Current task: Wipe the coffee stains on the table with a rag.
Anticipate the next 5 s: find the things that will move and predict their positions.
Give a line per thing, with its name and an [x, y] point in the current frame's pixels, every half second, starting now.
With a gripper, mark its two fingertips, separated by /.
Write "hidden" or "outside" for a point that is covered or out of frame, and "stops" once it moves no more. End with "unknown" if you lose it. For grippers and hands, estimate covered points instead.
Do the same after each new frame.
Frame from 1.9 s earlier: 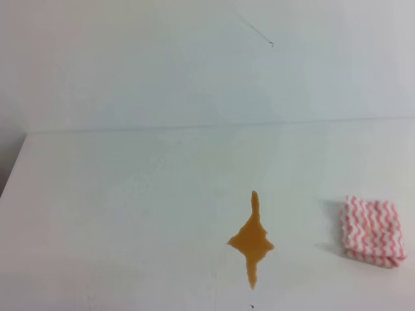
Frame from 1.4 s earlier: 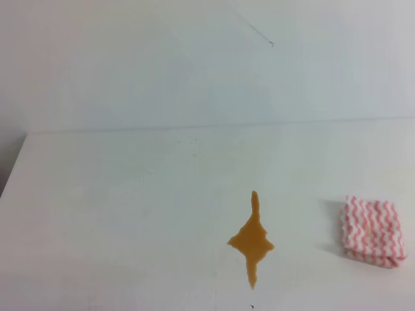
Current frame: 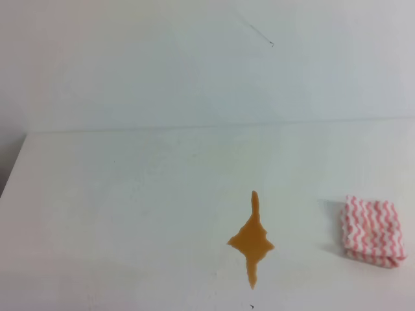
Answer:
pink and white zigzag rag: [373, 231] [373, 231] [373, 231] [373, 231] [373, 231] [373, 231] [373, 231] [373, 232] [367, 227] [319, 186] [276, 171]
robot's right gripper: outside outside outside outside outside outside outside [372, 218]/[413, 204] [365, 233]/[386, 225] [315, 178]/[318, 177] [275, 158]/[277, 156]

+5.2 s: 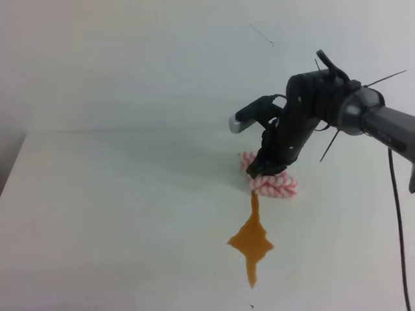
pink and white zigzag rag: [267, 176] [236, 208] [227, 245] [296, 224] [293, 212] [212, 231] [231, 238] [251, 244] [270, 250] [245, 292] [315, 224]
robot's right gripper: [263, 171]/[265, 170] [233, 213]/[235, 211] [222, 252]/[224, 249] [316, 219]/[319, 217] [309, 203]/[311, 203] [232, 220]/[235, 218] [333, 194]/[336, 193] [389, 198]/[393, 196] [271, 278]/[273, 276] outside/[228, 309] [323, 186]/[326, 184]

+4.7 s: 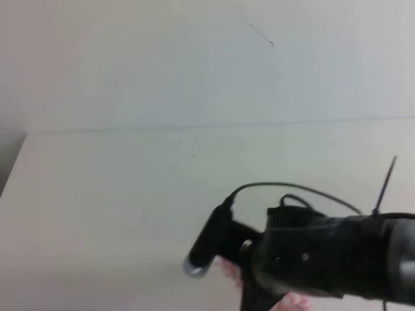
pink and white zigzag rag: [263, 289] [350, 181] [294, 192] [189, 233] [231, 239] [307, 213] [338, 205] [336, 213] [333, 220] stops
robot's right gripper: [261, 256]/[263, 253] [342, 166]/[345, 164] [283, 176]/[286, 175] [197, 224]/[199, 222] [236, 228]/[238, 225] [310, 195]/[313, 194] [336, 194]/[351, 191] [343, 182]/[380, 172] outside outside outside

